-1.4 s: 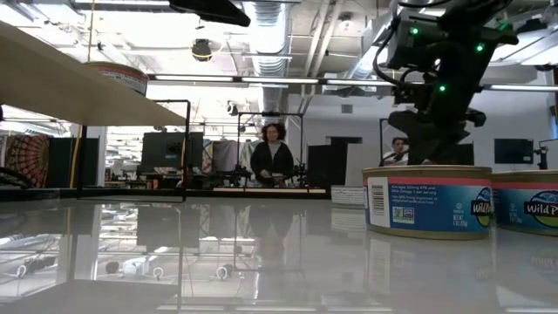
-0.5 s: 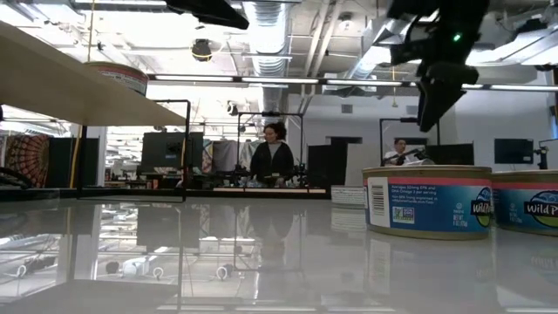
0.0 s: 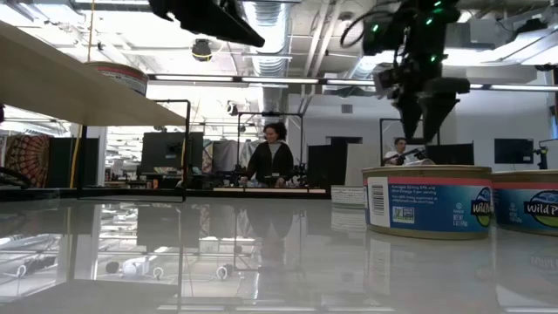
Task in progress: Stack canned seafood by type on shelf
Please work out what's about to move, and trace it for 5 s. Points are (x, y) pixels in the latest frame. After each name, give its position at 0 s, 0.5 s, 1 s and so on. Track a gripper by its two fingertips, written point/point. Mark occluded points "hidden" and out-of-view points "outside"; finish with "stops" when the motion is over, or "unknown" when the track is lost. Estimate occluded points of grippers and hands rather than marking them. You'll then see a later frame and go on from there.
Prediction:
blue and pink tuna can: (421, 181) hidden hidden hidden (404, 136) (340, 46) (341, 26) (334, 13) (328, 0) stops
robot's left gripper: (263, 51)/(250, 49) (256, 65)/(245, 59) (254, 68)/(245, 62) (248, 75)/(239, 70) (266, 45)/(262, 45) (289, 8)/(278, 42) outside/(304, 39) outside/(307, 32) outside/(312, 21) outside/(312, 18) outside/(312, 14)
robot's right gripper: (430, 142)/(409, 140) (429, 153)/(400, 155) (438, 164)/(407, 166) (437, 179)/(418, 180) (412, 137)/(400, 141) (337, 30)/(334, 55) (332, 8)/(327, 34) outside/(323, 17) outside/(314, 0) outside/(308, 9) outside/(306, 17)

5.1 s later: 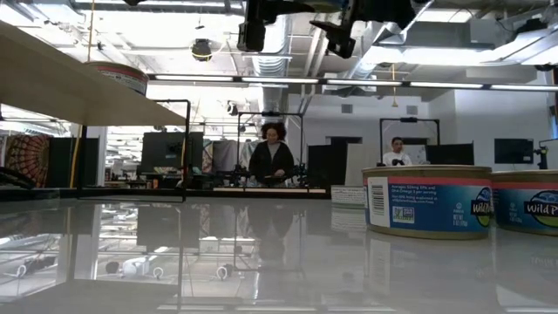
blue and pink tuna can: (324, 0) (268, 0) (212, 0) (158, 0) (129, 2) (125, 5) (127, 3) hidden hidden hidden hidden
robot's left gripper: outside/(312, 14) outside outside outside outside outside outside outside outside outside outside
robot's right gripper: outside/(310, 20) outside/(330, 28) outside/(319, 23) outside/(300, 26) outside/(281, 35) outside outside outside (154, 1)/outside outside outside

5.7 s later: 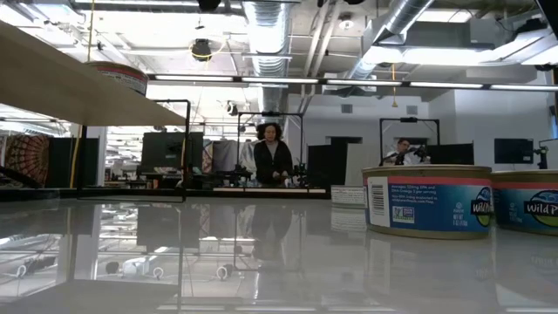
blue and pink tuna can: hidden (141, 0) (140, 15) (134, 30) (133, 42) (131, 46) (130, 48) (129, 49) (127, 48) (124, 47) (122, 52)
robot's right gripper: outside (157, 4)/outside (161, 20)/(167, 1) (142, 44)/(149, 22) (148, 55)/(152, 33) (138, 46)/(144, 21) (135, 43)/(142, 18) (130, 60)/(136, 32) (132, 54)/(141, 30) (125, 53)/(135, 31) (128, 47)/(138, 24)

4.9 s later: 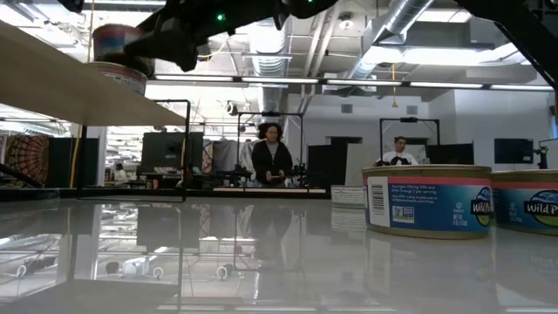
robot's left gripper: outside outside outside outside outside outside (236, 35)/(223, 22) (257, 52)/(257, 50) (251, 45)/(244, 45) (245, 39)/(234, 41) (247, 40)/(229, 32)
robot's right gripper: (128, 46)/(139, 25) (130, 46)/(139, 25) (217, 18)/(224, 23) (284, 40)/(289, 52) (333, 63)/(337, 72) (362, 96)/(362, 101) (390, 118)/(388, 127) (379, 158)/(376, 154) (368, 186)/(361, 169) (370, 181)/(367, 170) (369, 168)/(375, 177)

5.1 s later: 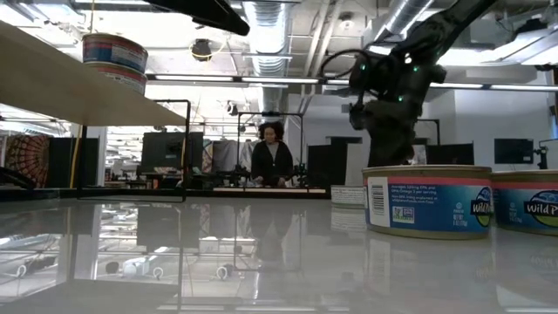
silver can with white label: (352, 196) (351, 196) (380, 184) (394, 178) (393, 179) (392, 180) (371, 142) (331, 65) hidden hidden hidden
robot's left gripper: (247, 40)/(229, 33) (251, 37)/(236, 38) (249, 40)/(234, 41) (248, 42)/(234, 46) (250, 42)/(235, 43) (246, 48)/(233, 45) (265, 44)/(255, 32) (280, 14)/(278, 2) outside outside outside
robot's right gripper: (370, 175)/(376, 184) (379, 199)/(382, 201) (398, 195)/(399, 195) (398, 147)/(402, 150) (394, 144)/(407, 144) (403, 181)/(409, 175) (394, 162)/(393, 158) (336, 64)/(335, 61) (317, 8)/(317, 9) outside outside

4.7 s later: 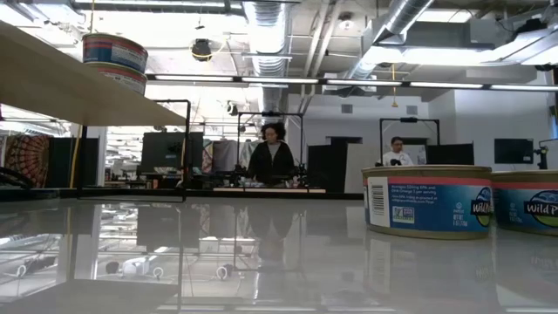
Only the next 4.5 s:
silver can with white label: hidden hidden hidden (33, 17) (37, 28) (30, 31) (20, 28) (15, 28) (17, 33) (21, 37)
robot's left gripper: outside outside outside outside (45, 22)/(13, 24) (39, 30)/outside (23, 31)/outside (2, 28)/outside (7, 16)/outside outside
robot's right gripper: outside outside outside outside outside/(326, 10) (320, 3)/(330, 28) (321, 5)/(331, 31) (321, 4)/(331, 32) (316, 12)/(327, 39) (358, 110)/(382, 122)

